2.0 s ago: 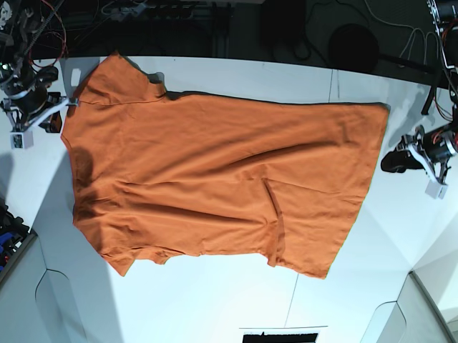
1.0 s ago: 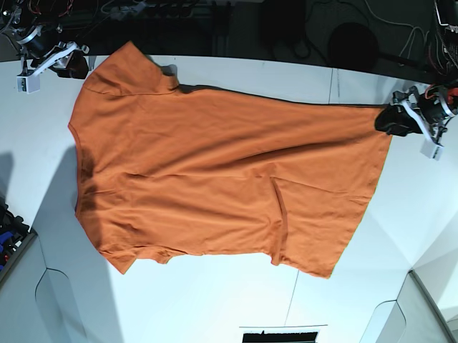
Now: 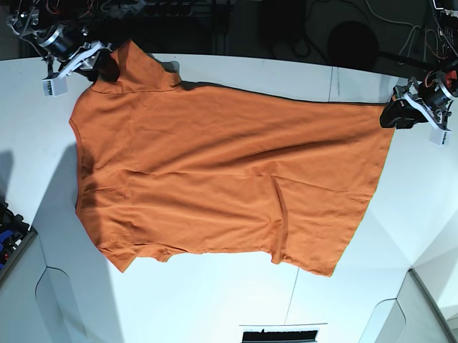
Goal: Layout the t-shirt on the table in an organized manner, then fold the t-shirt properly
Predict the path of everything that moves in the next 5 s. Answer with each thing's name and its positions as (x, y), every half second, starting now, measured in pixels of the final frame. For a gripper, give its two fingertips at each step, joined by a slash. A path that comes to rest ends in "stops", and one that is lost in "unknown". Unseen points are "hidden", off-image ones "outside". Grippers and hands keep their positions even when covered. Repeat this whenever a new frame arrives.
orange t-shirt: (221, 167) (219, 180) (218, 193) (217, 201) (215, 199) (215, 199) (215, 199) (216, 199) (218, 172) (211, 145) (212, 144)
robot's left gripper: (390, 123)/(373, 118) (384, 119)/(383, 118) (387, 160)/(386, 159) (375, 179)/(374, 179) (388, 179)/(378, 176) (390, 162)/(375, 158) (367, 161)/(353, 157) (355, 158)/(353, 157) (367, 126)/(365, 125) (361, 101)/(359, 99) (392, 134)/(378, 125)
robot's right gripper: (111, 85)/(100, 84) (101, 91)/(100, 91) (75, 136)/(75, 136) (73, 167)/(73, 167) (62, 171)/(51, 166) (39, 139)/(29, 132) (58, 140)/(46, 131) (73, 156)/(72, 155) (61, 125)/(60, 124) (52, 98)/(51, 97) (30, 114)/(16, 107)

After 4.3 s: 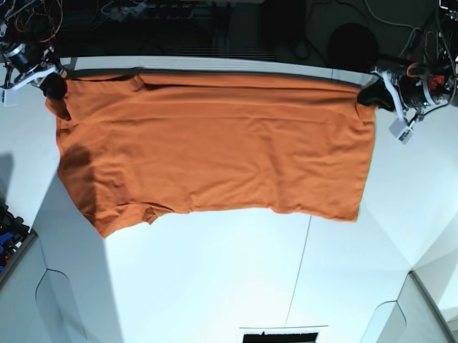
orange t-shirt: (210, 146) (211, 145) (212, 143) (213, 142) (213, 142) (213, 141) (212, 133) (211, 122) (210, 116) stops
robot's left gripper: (359, 103)/(357, 101) (372, 113)/(358, 102) (398, 172)/(383, 163) (388, 209)/(372, 206) (368, 214)/(353, 215) (345, 206)/(344, 206) (362, 191)/(362, 191) (378, 170)/(377, 169) (375, 149)/(369, 146) (381, 162)/(374, 160) (380, 161)/(373, 158)
robot's right gripper: (54, 102)/(53, 101) (51, 104)/(37, 97) (13, 163)/outside (70, 216)/(54, 208) (89, 217)/(73, 210) (89, 211)/(88, 211) (72, 200)/(71, 200) (68, 162)/(67, 162) (79, 148)/(62, 150) (52, 177)/(37, 175) (96, 169)/(86, 169)

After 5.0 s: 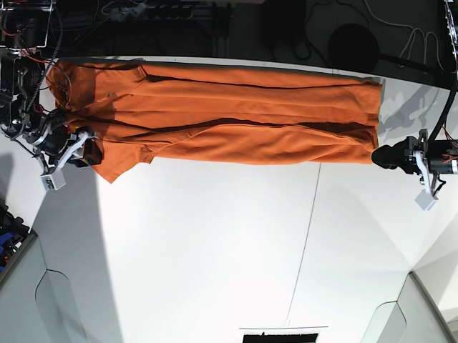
robot's left gripper: (380, 161)/(373, 158) (380, 161)/(373, 158) (380, 160)/(373, 158) (393, 153)/(382, 149) (398, 128)/(390, 130) (364, 130)/(356, 133) (353, 134)/(352, 134) (354, 145)/(353, 144) (355, 155)/(354, 154) (378, 136)/(365, 134) (361, 123)/(349, 123)
robot's right gripper: (96, 169)/(86, 169) (86, 174)/(86, 174) (91, 132)/(90, 132) (94, 118)/(73, 126) (83, 128)/(62, 134) (82, 126)/(61, 132) (82, 126)/(61, 132) (82, 135)/(61, 140) (81, 141)/(60, 147) stops

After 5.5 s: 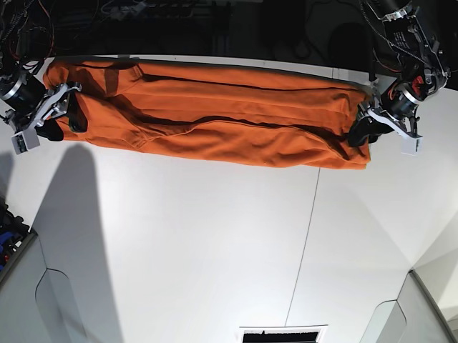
orange t-shirt: (209, 114) (208, 114) (203, 124) (174, 120) (168, 118) (167, 118) (169, 118) (140, 122) (122, 131) (154, 127) (164, 125)
robot's left gripper: (361, 146)/(348, 148) (341, 139)/(339, 139) (328, 180)/(326, 179) (195, 161)/(193, 159) (167, 130)/(153, 114) (148, 113)/(135, 95) (163, 110)/(151, 92) (166, 115)/(153, 98) (214, 138)/(200, 126) (228, 130)/(215, 120) (229, 130)/(215, 120)
robot's right gripper: (81, 139)/(60, 145) (81, 139)/(60, 145) (81, 139)/(60, 145) (81, 139)/(60, 145) (47, 146)/(26, 148) (50, 111)/(34, 109) (81, 109)/(66, 107) (56, 121)/(54, 121) (28, 161)/(26, 161) (113, 149)/(111, 150) (206, 124)/(185, 135)

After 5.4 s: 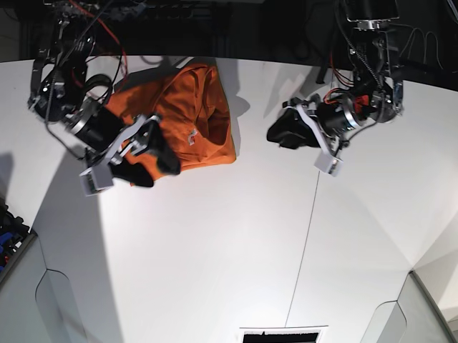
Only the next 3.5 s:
orange t-shirt: (172, 124) (172, 124) (172, 123) (192, 146) (205, 157) stops
robot's left gripper: (277, 146)/(263, 138) (215, 132)/(208, 123) (182, 106)/(175, 97) (224, 145)/(217, 136) (221, 187)/(214, 178) (243, 189)/(237, 179) (266, 52)/(261, 41) outside
robot's right gripper: (175, 177)/(152, 186) (108, 212)/(108, 212) (137, 199)/(137, 199) (145, 189)/(145, 189) (161, 147)/(160, 147) (126, 146)/(126, 146) (86, 94)/(85, 94) (103, 7)/(103, 7)

